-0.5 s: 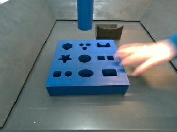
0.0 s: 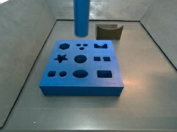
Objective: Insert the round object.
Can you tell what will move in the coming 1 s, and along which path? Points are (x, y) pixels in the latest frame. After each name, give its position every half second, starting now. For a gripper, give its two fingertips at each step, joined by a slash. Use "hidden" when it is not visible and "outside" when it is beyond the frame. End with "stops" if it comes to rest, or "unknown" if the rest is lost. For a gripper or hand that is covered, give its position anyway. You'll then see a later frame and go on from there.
blue cylindrical peg: (82, 16) (75, 29) (78, 36)
robot gripper: outside (64, 20)/(84, 20) (69, 27)/(87, 28)

